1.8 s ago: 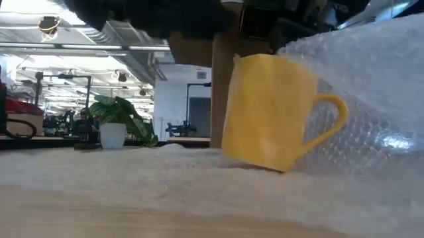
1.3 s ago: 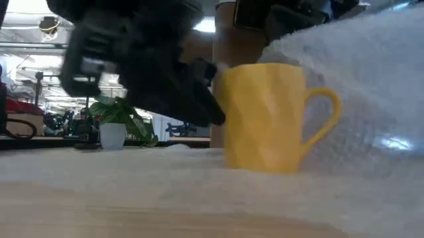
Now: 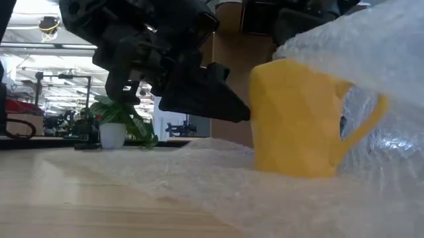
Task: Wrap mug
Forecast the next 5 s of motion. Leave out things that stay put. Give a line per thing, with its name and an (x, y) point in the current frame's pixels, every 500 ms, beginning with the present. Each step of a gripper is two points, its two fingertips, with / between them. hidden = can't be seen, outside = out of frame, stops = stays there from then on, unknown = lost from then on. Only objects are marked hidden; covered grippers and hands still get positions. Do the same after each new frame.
yellow mug: (311, 118) (311, 118) (311, 118) (311, 118) (311, 118) (311, 118) (313, 118) (315, 119) (317, 119) stops
bubble wrap sheet: (301, 140) (301, 140) (301, 140) (301, 140) (301, 140) (299, 126) (286, 112) (279, 108) stops
left gripper: (248, 119)/(250, 112) (249, 118)/(251, 112) (248, 119)/(250, 113) (244, 124)/(248, 119) (243, 125)/(247, 119) (246, 123)/(249, 116) (251, 119)/(253, 112) (255, 119)/(257, 113) (259, 123)/(261, 117) (262, 127)/(264, 121) (264, 128)/(266, 121)
right gripper: (286, 81)/(299, 82) (286, 75)/(302, 77) (285, 62)/(307, 64) (295, 52)/(320, 54) (321, 46)/(348, 49) (314, 53)/(331, 55) (308, 67)/(319, 68) (313, 69)/(324, 71) (321, 61)/(335, 63) (329, 53)/(346, 54) (328, 56)/(347, 56)

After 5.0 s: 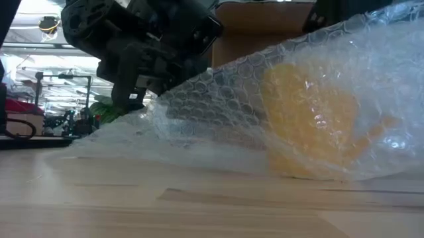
yellow mug: (320, 120) (320, 120) (320, 120) (320, 120) (320, 120) (320, 120) (320, 120) (333, 116) (354, 115) stops
bubble wrap sheet: (281, 109) (280, 110) (273, 107) (279, 106) (284, 105) (290, 104) (280, 105) (276, 104) (282, 110) (286, 111) (286, 110)
left gripper: (264, 128)/(266, 121) (264, 126)/(266, 120) (264, 126)/(266, 120) (264, 126)/(266, 120) (264, 126)/(266, 120) (264, 127)/(266, 120) (258, 136)/(260, 129) (265, 132)/(269, 125) (284, 147)/(294, 132) (272, 147)/(290, 135) (256, 129)/(283, 116)
right gripper: (328, 56)/(347, 56) (311, 60)/(325, 62) (302, 80)/(315, 82) (307, 66)/(322, 68) (312, 53)/(330, 55) (317, 39)/(337, 41) (308, 67)/(323, 69) (307, 74)/(318, 76) (312, 78)/(323, 79) (313, 81)/(324, 83) (311, 81)/(323, 83)

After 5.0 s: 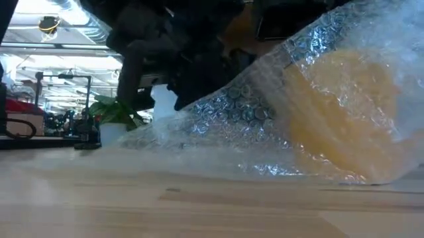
yellow mug: (356, 116) (346, 118) (346, 118) (346, 118) (346, 118) (345, 118) (344, 118) (345, 118) (348, 118) (348, 119) (345, 119)
left gripper: (256, 129)/(283, 116) (257, 124)/(280, 111) (254, 128)/(276, 116) (252, 135)/(273, 123) (249, 136)/(271, 124) (251, 135)/(272, 123) (252, 133)/(274, 121) (254, 133)/(274, 121) (266, 129)/(283, 114) (268, 135)/(285, 120) (265, 149)/(281, 134)
right gripper: (311, 81)/(323, 83) (302, 65)/(317, 67) (299, 50)/(318, 52) (309, 38)/(335, 40) (342, 24)/(366, 26) (331, 46)/(350, 48) (319, 69)/(334, 71) (313, 79)/(325, 81) (312, 87)/(324, 89) (312, 82)/(325, 83) (312, 68)/(327, 69)

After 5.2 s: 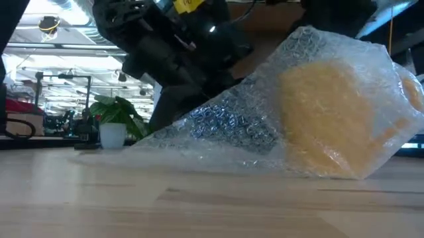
yellow mug: (343, 119) (343, 119) (343, 119) (343, 119) (343, 119) (343, 119) (342, 119) (339, 119) (339, 119) (336, 120) (332, 122)
bubble wrap sheet: (285, 115) (285, 115) (285, 115) (285, 115) (285, 115) (284, 117) (282, 120) (278, 122) (279, 122) (277, 121) (274, 124)
left gripper: (264, 154)/(280, 139) (263, 154)/(279, 139) (263, 154)/(279, 139) (262, 155)/(278, 139) (262, 155)/(278, 140) (261, 156)/(277, 140) (261, 156)/(277, 141) (262, 155)/(278, 141) (262, 156)/(278, 141) (261, 155)/(277, 142) (249, 160)/(264, 147)
right gripper: (313, 62)/(328, 63) (310, 65)/(325, 67) (308, 69)/(321, 71) (305, 72)/(318, 74) (308, 53)/(322, 55) (314, 49)/(328, 51) (313, 68)/(326, 70) (308, 84)/(319, 85) (305, 79)/(317, 81) (308, 75)/(320, 76) (305, 93)/(317, 94)

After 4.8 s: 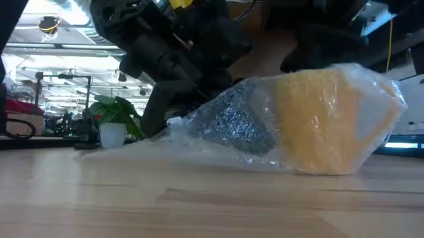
bubble wrap sheet: (274, 124) (274, 124) (274, 124) (274, 124) (274, 124) (274, 124) (266, 123) (262, 117) (265, 108) (263, 99) (271, 102)
left gripper: (261, 155)/(276, 142) (231, 168)/(244, 155) (193, 146)/(204, 137) (140, 142)/(148, 138) (122, 134)/(137, 134) (99, 156)/(111, 151) (97, 139)/(105, 137) (116, 109)/(121, 106) (152, 74)/(156, 69) (182, 50)/(185, 45) (225, 39)/(227, 34)
right gripper: (305, 91)/(317, 92) (305, 96)/(317, 97) (305, 96)/(317, 97) (305, 96)/(317, 97) (305, 96)/(317, 97) (305, 96)/(317, 97) (301, 90)/(312, 91) (298, 85)/(309, 86) (296, 82)/(308, 84) (292, 77)/(304, 79) (292, 77)/(304, 79)

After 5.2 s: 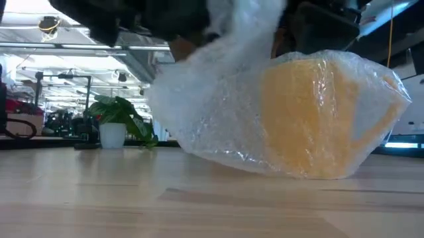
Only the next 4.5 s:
yellow mug: (326, 118) (326, 118) (326, 118) (326, 118) (326, 118) (328, 118) (334, 118) (328, 117) (316, 114) (318, 107)
bubble wrap sheet: (274, 103) (280, 105) (282, 106) (280, 106) (281, 109) (287, 112) (295, 104) (294, 97) (292, 93) (309, 87)
left gripper: (242, 34)/(244, 29) (269, 31)/(270, 25) (280, 29)/(281, 23) (276, 33)/(275, 26) (254, 53)/(254, 41) (232, 72)/(238, 55) (178, 77)/(220, 64) (181, 98)/(226, 78) (228, 108)/(246, 79) (226, 22)/(233, 13)
right gripper: (292, 77)/(304, 79) (290, 55)/(303, 57) (282, 23)/(298, 24) (277, 7)/(296, 8) (282, 36)/(298, 37) (293, 67)/(305, 68) (302, 76)/(314, 77) (295, 70)/(307, 72) (284, 60)/(296, 62) (296, 48)/(308, 50)

